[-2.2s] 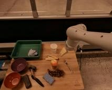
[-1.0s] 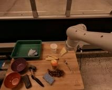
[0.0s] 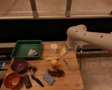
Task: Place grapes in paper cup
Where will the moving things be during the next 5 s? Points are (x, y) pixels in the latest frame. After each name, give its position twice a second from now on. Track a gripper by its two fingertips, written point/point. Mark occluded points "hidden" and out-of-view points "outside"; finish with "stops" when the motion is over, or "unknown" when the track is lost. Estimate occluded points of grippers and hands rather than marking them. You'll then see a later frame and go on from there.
bunch of dark grapes: (56, 73) (56, 73) (56, 73) (56, 73) (56, 73) (56, 73) (56, 73) (57, 72) (62, 68) (66, 63) (70, 59)
robot's right gripper: (61, 56)/(73, 52) (59, 65)/(70, 62) (59, 67)/(70, 63) (55, 72)/(65, 67) (53, 74)/(63, 68) (54, 74)/(62, 70) (57, 73)/(60, 72) (60, 72)/(60, 72) (68, 72)/(69, 72) (73, 66)/(73, 66) (70, 57)/(71, 56)

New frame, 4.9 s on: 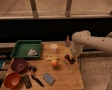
bunch of dark grapes: (70, 59) (68, 56) (66, 53) (66, 51) (64, 47) (62, 46) (59, 46) (58, 45) (57, 45) (56, 45) (55, 46)
robot's right gripper: (71, 58)/(72, 58) (67, 52)/(68, 52) (67, 52)/(68, 52) (68, 49)/(68, 49) (66, 46)/(66, 45) (62, 44)/(62, 44) (60, 44)/(60, 44) (59, 43)/(60, 43) (58, 43)/(58, 43) (57, 44)/(57, 44) (53, 46)/(58, 43)

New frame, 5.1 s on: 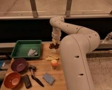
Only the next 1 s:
bunch of dark grapes: (54, 46) (58, 48) (69, 54)
white paper cup: (53, 49) (55, 50) (60, 54)
robot's right gripper: (52, 46)/(58, 43) (53, 46)/(61, 41) (54, 45)/(62, 42)

